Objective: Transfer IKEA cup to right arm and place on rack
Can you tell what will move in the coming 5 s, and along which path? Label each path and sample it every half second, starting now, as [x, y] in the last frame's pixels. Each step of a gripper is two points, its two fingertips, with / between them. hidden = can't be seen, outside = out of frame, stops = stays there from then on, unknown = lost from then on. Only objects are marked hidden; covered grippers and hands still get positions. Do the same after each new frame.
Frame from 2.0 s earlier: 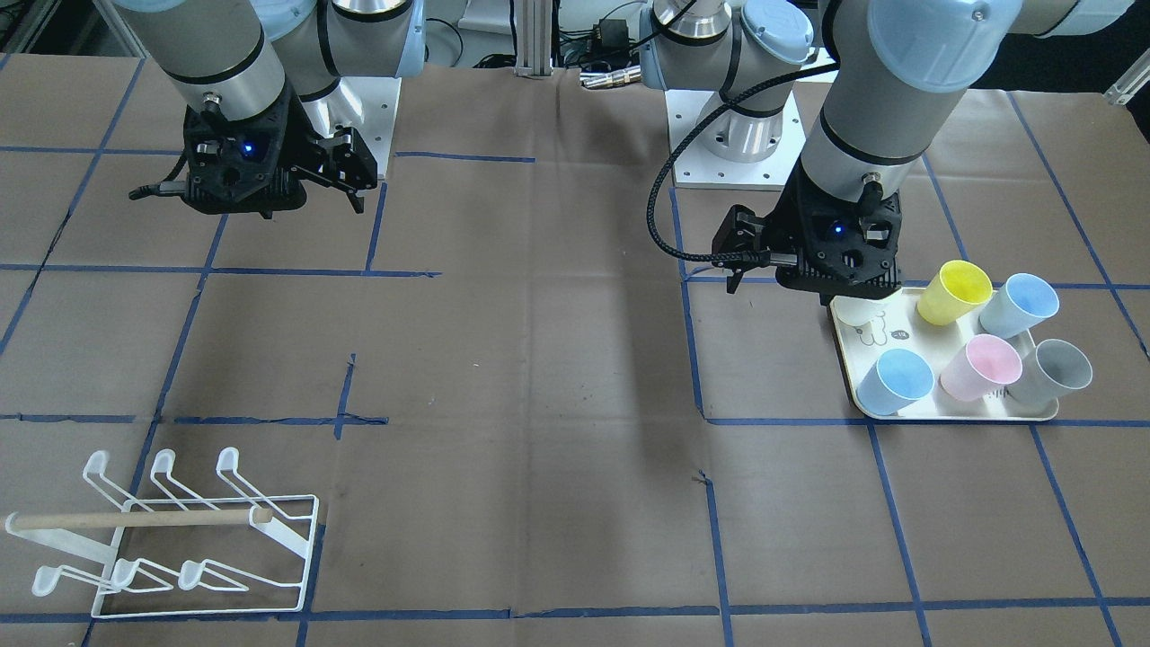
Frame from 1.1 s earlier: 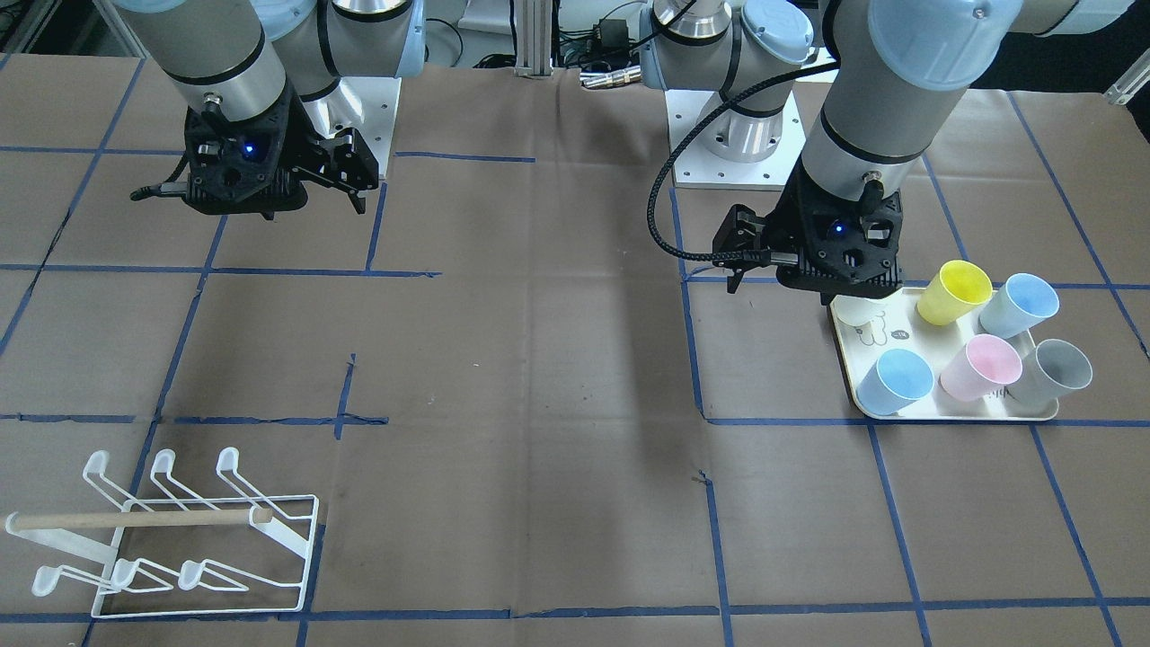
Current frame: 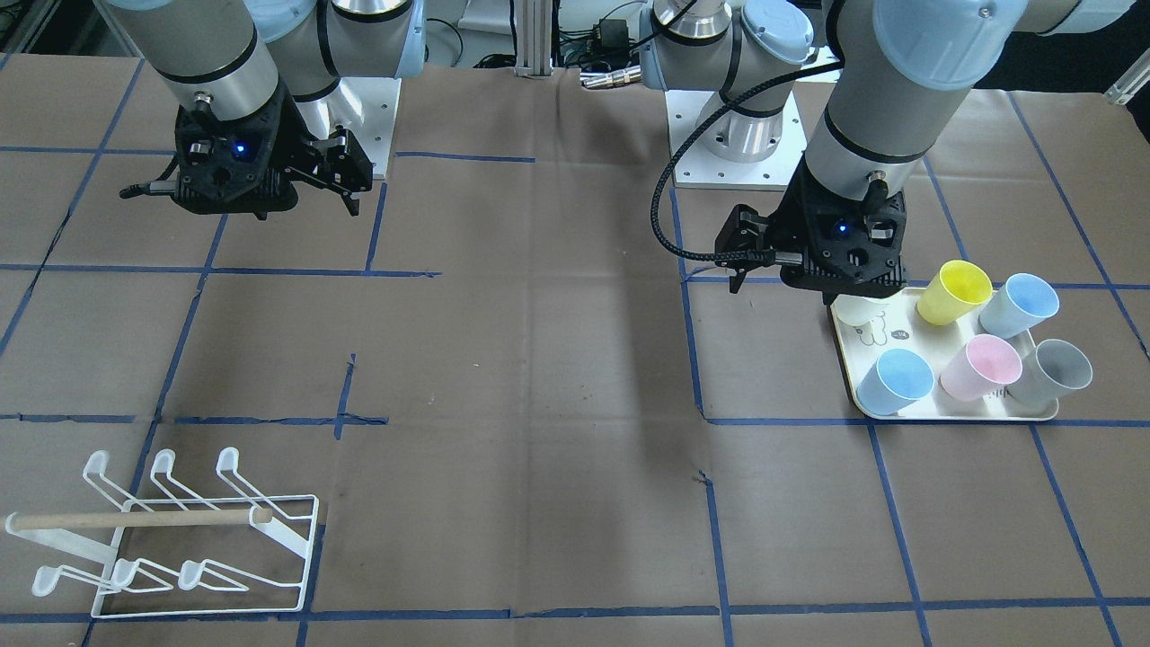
light blue cup: [895, 381] [895, 381] [895, 381] [895, 381] [895, 381] [895, 381] [895, 381] [895, 381] [897, 380] [903, 376] [936, 372]
robot's left gripper: [822, 298]/[737, 287] [826, 300]/[742, 288] [891, 311]/[810, 298] [971, 318]/[897, 306] [965, 335]/[897, 329] [933, 362]/[868, 357] [909, 377]/[847, 373] [898, 375]/[837, 370] [881, 376]/[846, 373] [876, 370]/[874, 369] [921, 346]/[919, 346]

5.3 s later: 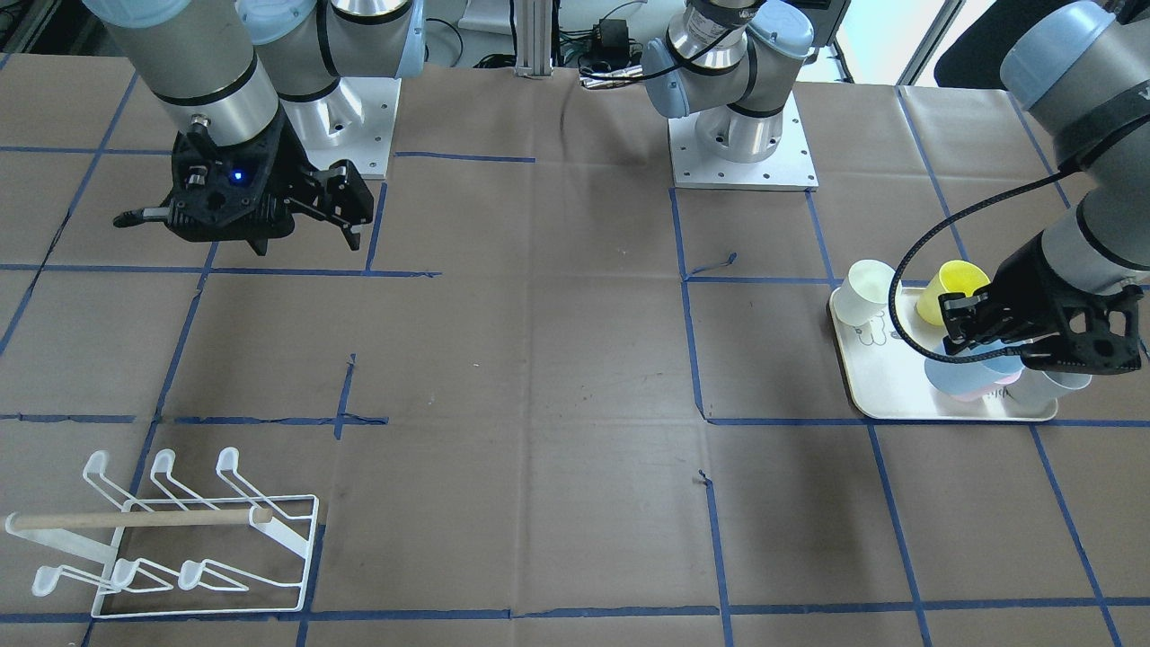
light blue cup: [963, 370] [971, 418] [883, 474] [780, 514] [680, 454] [579, 394] [566, 383] stops
robot's left gripper: [949, 348]/[947, 348] [944, 408]/[942, 407] [837, 479]/[835, 478] [712, 478]/[710, 477] [591, 410]/[590, 408] [558, 358]/[556, 356] [563, 341]/[561, 339] [559, 343]/[558, 341] stops
robot's right gripper: [352, 237]/[268, 242] [377, 313]/[289, 324] [472, 299]/[406, 319] [486, 304]/[447, 315] [475, 288]/[463, 298] [463, 299]/[466, 308] [462, 335]/[471, 330] [477, 345]/[483, 338] [509, 376]/[510, 364] [521, 392]/[519, 379] [541, 396]/[535, 382]

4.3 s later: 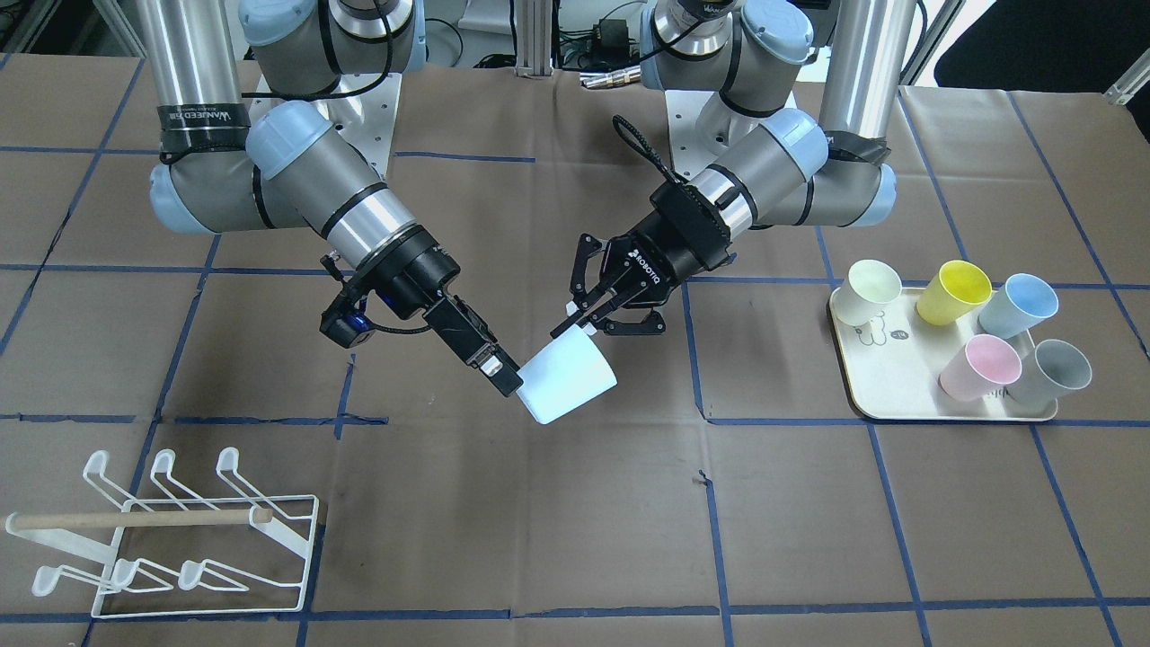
light blue cup: [564, 377] [564, 377] [564, 377] [564, 377] [565, 376] [565, 374] [565, 373] [490, 408] [415, 444] [341, 479] [244, 519]
robot's left gripper: [554, 341]/[552, 339] [553, 342]/[552, 340] [553, 341]/[552, 340] [553, 341]/[551, 339] [553, 341]/[551, 339] [560, 352]/[547, 335] [598, 367]/[543, 301] [692, 384]/[629, 326] [749, 411]/[681, 360] [754, 443]/[674, 413] [773, 360]/[689, 352]
robot's right gripper: [513, 387]/[513, 374] [532, 396]/[529, 383] [550, 392]/[543, 379] [558, 389]/[550, 376] [561, 393]/[555, 383] [562, 392]/[555, 383] [563, 391]/[556, 383] [546, 403]/[538, 399] [469, 435]/[447, 447] [376, 477]/[323, 498] [260, 500]/[181, 522]

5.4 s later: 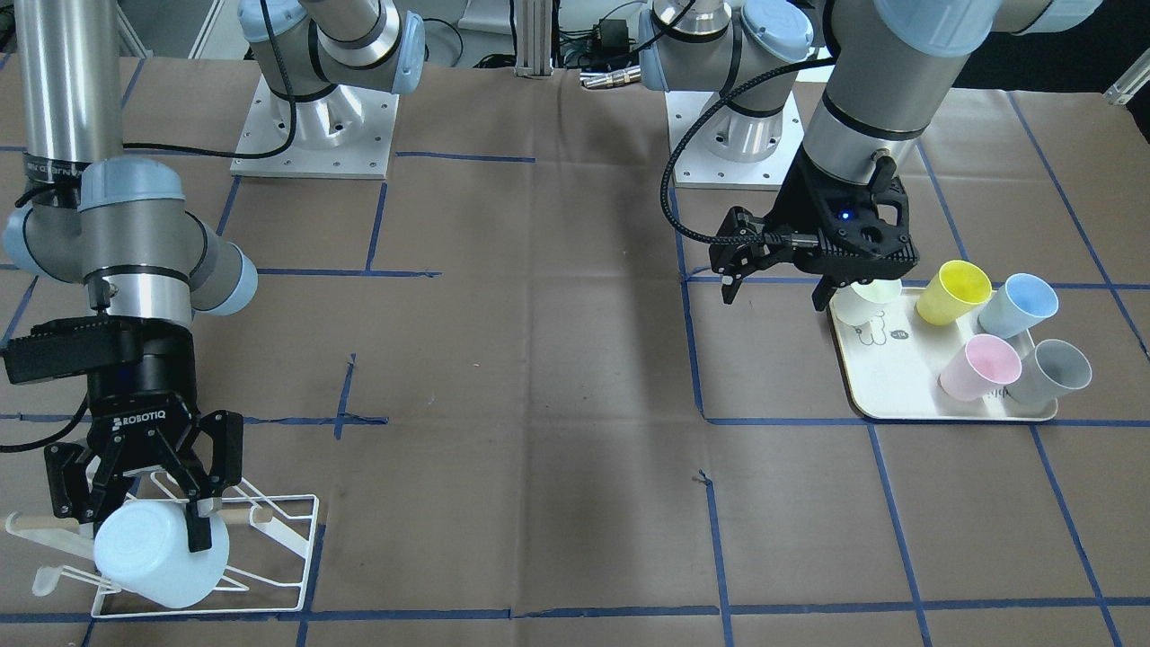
light blue cup: [162, 552] [152, 580] [161, 590] [167, 586] [174, 579] [190, 576] [212, 582] stops
white cup: [866, 293] [866, 293] [866, 293] [866, 293] [866, 293] [866, 293] [866, 293] [866, 293] [866, 293] [879, 293] [908, 294]
robot's left gripper: [810, 309]/[727, 303] [819, 283]/[737, 277] [796, 256]/[718, 249] [812, 256]/[739, 247] [894, 255]/[829, 247] [912, 251]/[852, 249] [886, 268]/[830, 268] [872, 286]/[817, 287] [873, 285]/[819, 287] [860, 290]/[833, 290] [884, 284]/[883, 284]
robot's right gripper: [196, 546]/[112, 565] [179, 586]/[98, 603] [191, 593]/[115, 610] [197, 588]/[123, 603] [203, 579]/[133, 593] [205, 576]/[129, 591] [210, 566]/[110, 588] [230, 505]/[111, 554] [344, 406]/[236, 477] [389, 404]/[319, 471] [429, 407]/[392, 454]

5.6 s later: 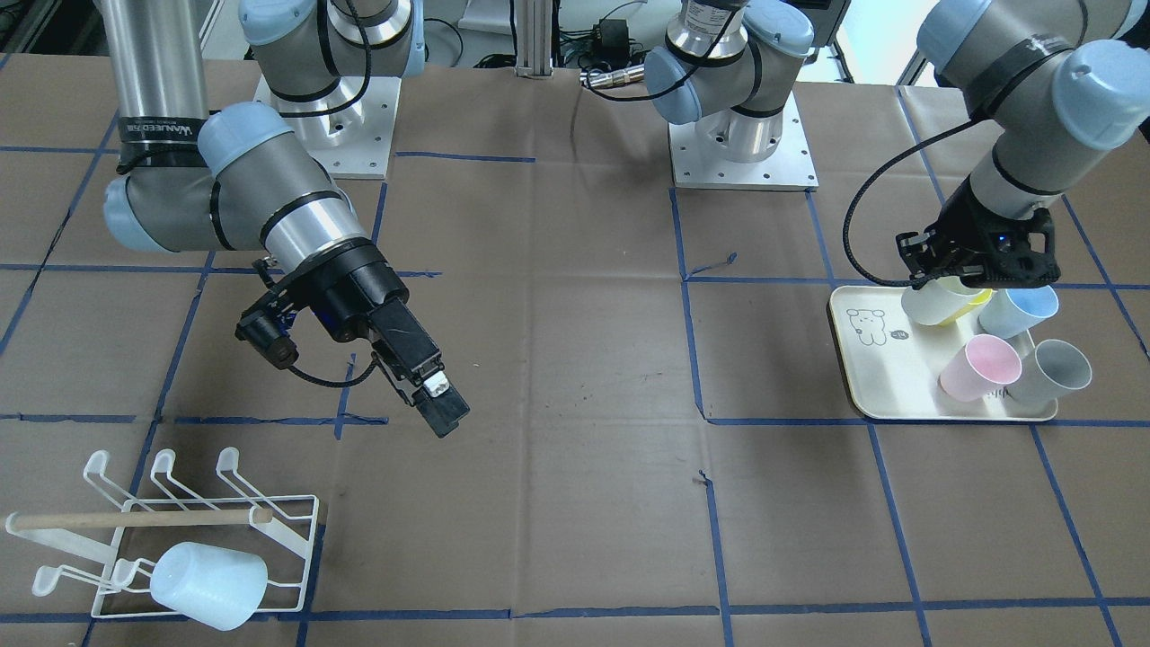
white cup: [940, 295] [994, 397] [947, 483] [834, 539] [764, 500] [693, 461] [640, 448] [596, 441] [584, 442] [573, 444] [573, 442]
robot's left gripper: [928, 288]/[925, 288] [981, 355]/[979, 355] [945, 466]/[942, 465] [802, 501]/[800, 499] [720, 464]/[718, 462] [663, 423]/[662, 421] [608, 414]/[606, 412] [571, 411]/[569, 409] [557, 412]/[555, 410] stops
robot's right gripper: [461, 415]/[454, 426] [470, 411]/[463, 418] [470, 412]/[464, 417] [471, 413]/[464, 418] [474, 413]/[467, 416] [469, 403]/[467, 408] [453, 401]/[460, 407] [446, 406]/[454, 414] [459, 425]/[464, 425] [487, 429]/[490, 424] [502, 433]/[507, 427]

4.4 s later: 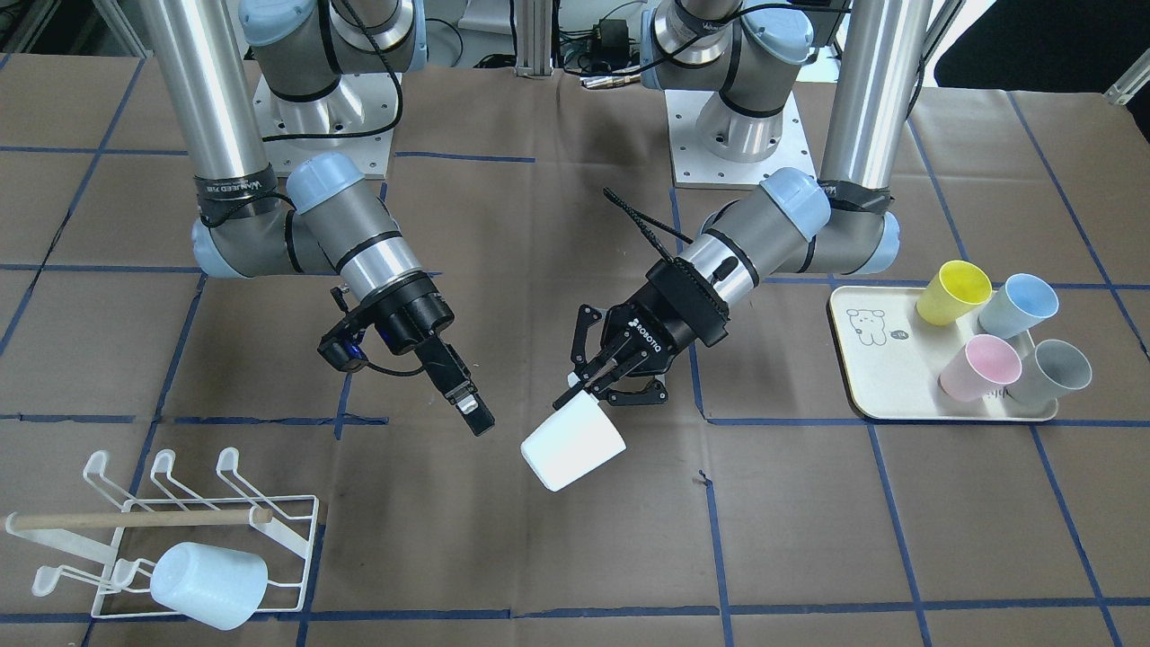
robot's left gripper: [557, 412]/[555, 411] [556, 410]/[555, 409] [556, 409]/[555, 407] [556, 409]/[555, 407] [556, 409]/[555, 407] [556, 409]/[555, 407] [556, 407]/[555, 405] [557, 407]/[555, 405] [557, 406]/[555, 404] [561, 408]/[554, 400] [587, 425]/[543, 376]
robot's right gripper: [482, 429]/[485, 425] [500, 432]/[505, 426] [516, 437]/[519, 429] [536, 440]/[537, 431] [547, 447]/[547, 437] [563, 451]/[560, 440] [568, 454]/[564, 442] stops

